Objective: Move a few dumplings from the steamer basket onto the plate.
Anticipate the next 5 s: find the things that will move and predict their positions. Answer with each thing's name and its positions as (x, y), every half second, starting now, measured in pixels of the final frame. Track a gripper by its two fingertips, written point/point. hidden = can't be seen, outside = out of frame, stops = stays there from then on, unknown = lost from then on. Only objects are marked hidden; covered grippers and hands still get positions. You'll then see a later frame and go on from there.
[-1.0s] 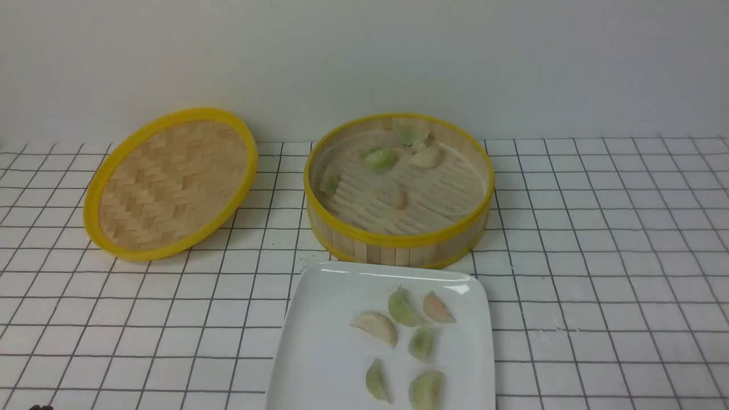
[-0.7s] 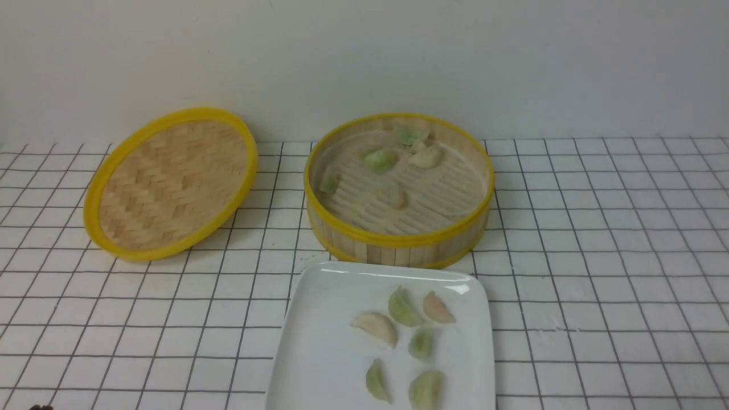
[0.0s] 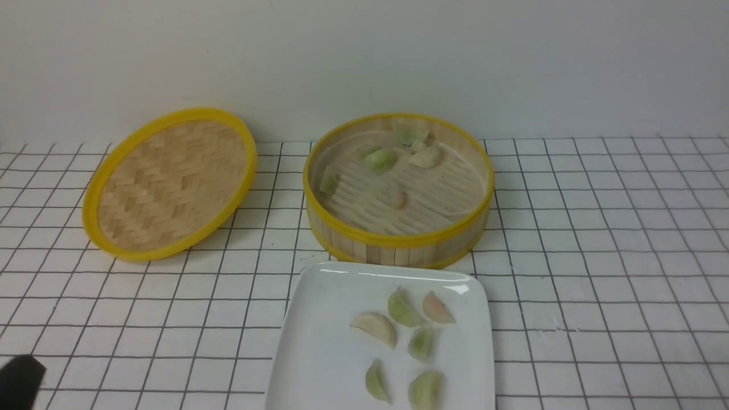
robot's left gripper: (39, 372)/(39, 372) outside (202, 184)/(202, 184) (309, 150)/(309, 150) (319, 164)/(339, 176) (331, 179)/(354, 190) (341, 180)/(363, 193) (325, 191)/(339, 201) (350, 112)/(363, 118) (258, 269)/(274, 275) (313, 353)/(334, 367)

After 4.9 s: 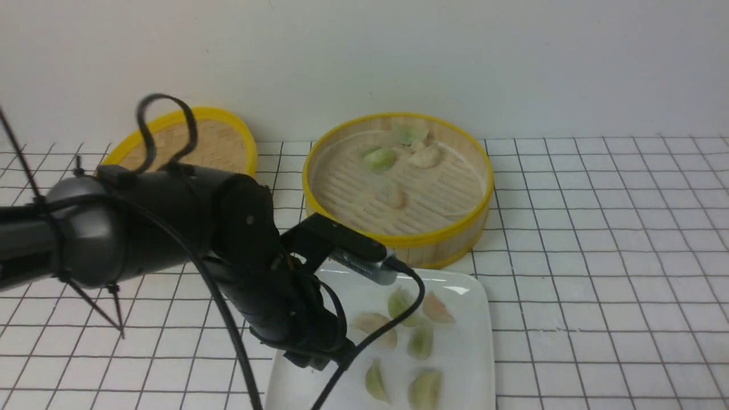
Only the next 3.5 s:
robot's left gripper: (308, 347)/(323, 357) (330, 293)/(346, 303) (283, 208)/(283, 208) (141, 184)/(141, 184) (23, 382)/(23, 382) outside stops

